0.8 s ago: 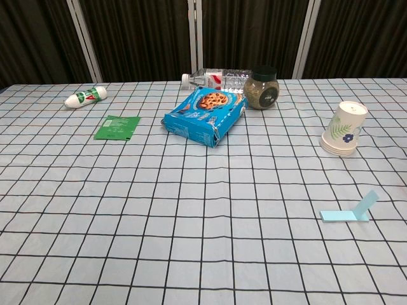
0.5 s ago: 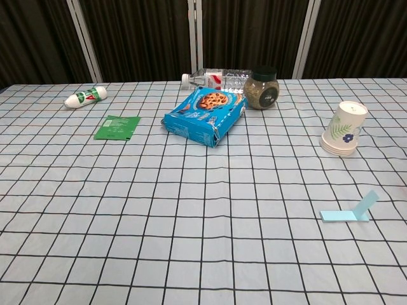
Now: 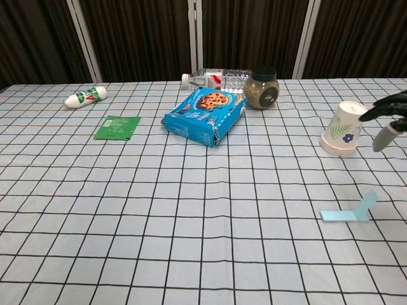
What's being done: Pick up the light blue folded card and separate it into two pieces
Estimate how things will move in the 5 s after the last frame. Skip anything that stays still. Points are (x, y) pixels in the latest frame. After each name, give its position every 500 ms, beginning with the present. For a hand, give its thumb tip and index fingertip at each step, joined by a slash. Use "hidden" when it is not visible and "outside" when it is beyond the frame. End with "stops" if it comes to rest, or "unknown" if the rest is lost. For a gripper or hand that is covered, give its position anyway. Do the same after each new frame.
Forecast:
light blue sticky note pad: (344, 216) (344, 216) (344, 216) (345, 215) (344, 216) (344, 216) (345, 216) (336, 208) (297, 168) (250, 120) (221, 108)
light blue paper strip: (366, 204) (366, 204) (365, 203) (363, 201) (365, 204) (364, 204) (362, 204) (348, 193) (305, 147) (259, 97) (231, 87)
left robot hand: outside outside outside outside outside outside outside outside outside (20, 133)/(40, 60) (94, 128)/(110, 78)
right robot hand: (406, 172)/(375, 150) (375, 203)/(342, 185) (370, 206)/(347, 195) (370, 201)/(354, 194) (376, 193)/(357, 186) (373, 196)/(358, 192) (369, 199)/(360, 196) (353, 185)/(350, 185) (309, 137)/(306, 136) (263, 86)/(260, 84) (235, 75)/(233, 73)

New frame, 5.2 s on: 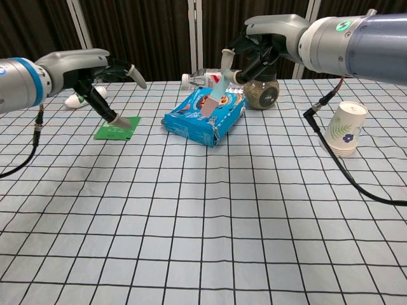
light blue sticky note pad: (211, 105) (189, 109) (189, 114) (185, 114) (182, 114) (182, 114) (178, 116) (158, 126) (131, 133) (163, 186) (163, 186)
light blue paper strip: (221, 86) (202, 86) (201, 88) (195, 91) (189, 95) (188, 97) (194, 93) (212, 81) (254, 91) (254, 131) (252, 135)
left robot hand: (130, 126)/(145, 87) (170, 124)/(178, 100) (180, 122)/(185, 105) (182, 119)/(182, 107) (185, 118)/(184, 106) (188, 119)/(186, 107) (183, 120)/(182, 110) (162, 128)/(162, 123) (134, 137)/(134, 130) (96, 139)/(107, 79) (17, 112)/(24, 37)
right robot hand: (225, 74)/(225, 72) (207, 74)/(205, 72) (204, 77)/(203, 75) (200, 78)/(198, 78) (196, 81)/(195, 79) (193, 81)/(192, 79) (199, 78)/(198, 76) (219, 64)/(217, 64) (258, 74)/(256, 74) (324, 100)/(287, 33) (406, 69)/(387, 4)

